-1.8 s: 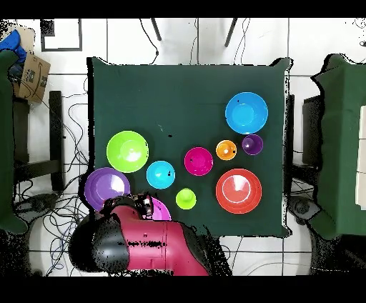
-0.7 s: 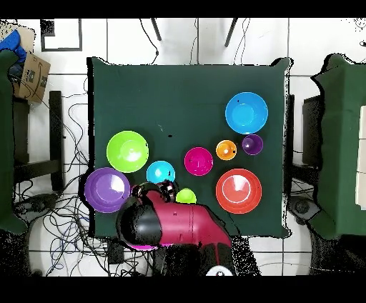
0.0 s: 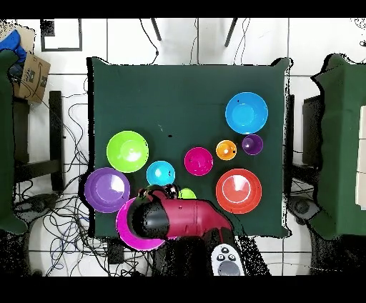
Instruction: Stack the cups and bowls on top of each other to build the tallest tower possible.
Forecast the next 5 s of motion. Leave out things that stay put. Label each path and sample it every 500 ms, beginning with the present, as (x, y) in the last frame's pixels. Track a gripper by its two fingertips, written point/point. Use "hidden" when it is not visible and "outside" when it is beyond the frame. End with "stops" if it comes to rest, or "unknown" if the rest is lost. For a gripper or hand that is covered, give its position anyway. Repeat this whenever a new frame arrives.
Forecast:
gripper: (156, 188)/(168, 186) (156, 188)/(167, 186) (157, 185)/(169, 182) (157, 182)/(169, 180) (156, 179)/(168, 177) (167, 170)/(180, 169) (170, 165)/(183, 164) (172, 165)/(186, 165) (184, 165)/(198, 166) (188, 163)/(201, 163) (187, 162)/(200, 161)

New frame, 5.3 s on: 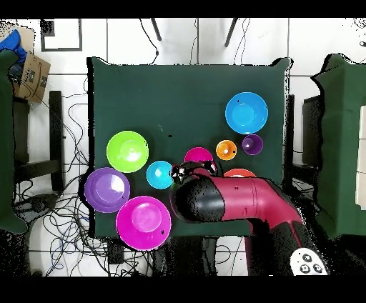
gripper: (187, 163)/(200, 161) (189, 169)/(201, 166) (192, 175)/(204, 171) (194, 177)/(205, 174) (194, 176)/(205, 172) (196, 175)/(207, 171) (196, 177)/(208, 173) (195, 182)/(206, 177) (197, 188)/(208, 183) (199, 191)/(209, 186) (197, 194)/(207, 189)

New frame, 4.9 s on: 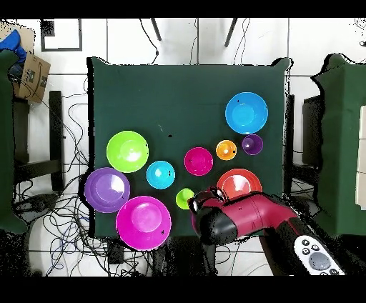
gripper: (198, 194)/(208, 188) (193, 199)/(203, 193) (189, 202)/(198, 196) (188, 202)/(198, 197) (191, 203)/(201, 199) (193, 199)/(205, 195) (188, 198)/(200, 193) (182, 199)/(193, 195) (181, 200)/(192, 196) (185, 196)/(196, 192) (187, 189)/(199, 186)

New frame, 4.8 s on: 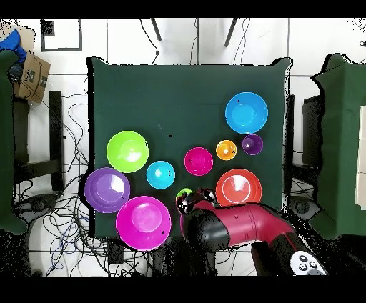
gripper: (187, 192)/(199, 188) (186, 183)/(199, 180) (183, 172)/(196, 169) (184, 160)/(197, 157) (185, 155)/(197, 151) (185, 156)/(197, 152) (185, 159)/(196, 155) (186, 161)/(198, 157) (192, 160)/(203, 156) (192, 159)/(203, 154) (192, 155)/(203, 151)

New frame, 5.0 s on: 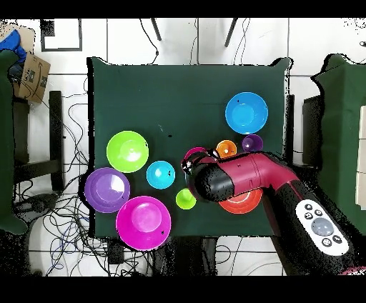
gripper: (192, 155)/(203, 151) (198, 152)/(210, 147) (202, 160)/(213, 156) (199, 169)/(210, 164) (199, 176)/(210, 171) (202, 180)/(213, 176) (201, 183)/(212, 178) (201, 186)/(212, 181) (201, 187)/(212, 182) (194, 191)/(205, 186) (198, 196)/(209, 192)

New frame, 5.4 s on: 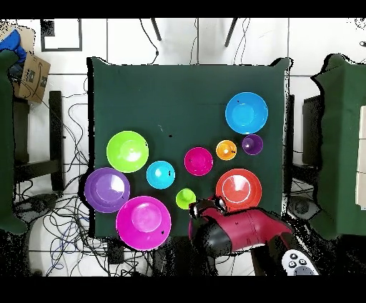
gripper: (200, 198)/(211, 195) (199, 199)/(209, 196) (191, 201)/(202, 197) (187, 206)/(198, 203) (188, 212)/(198, 208) (188, 215)/(199, 212) (187, 214)/(197, 210) (188, 203)/(199, 200) (193, 189)/(205, 187) (193, 188)/(204, 186) (189, 189)/(201, 187)

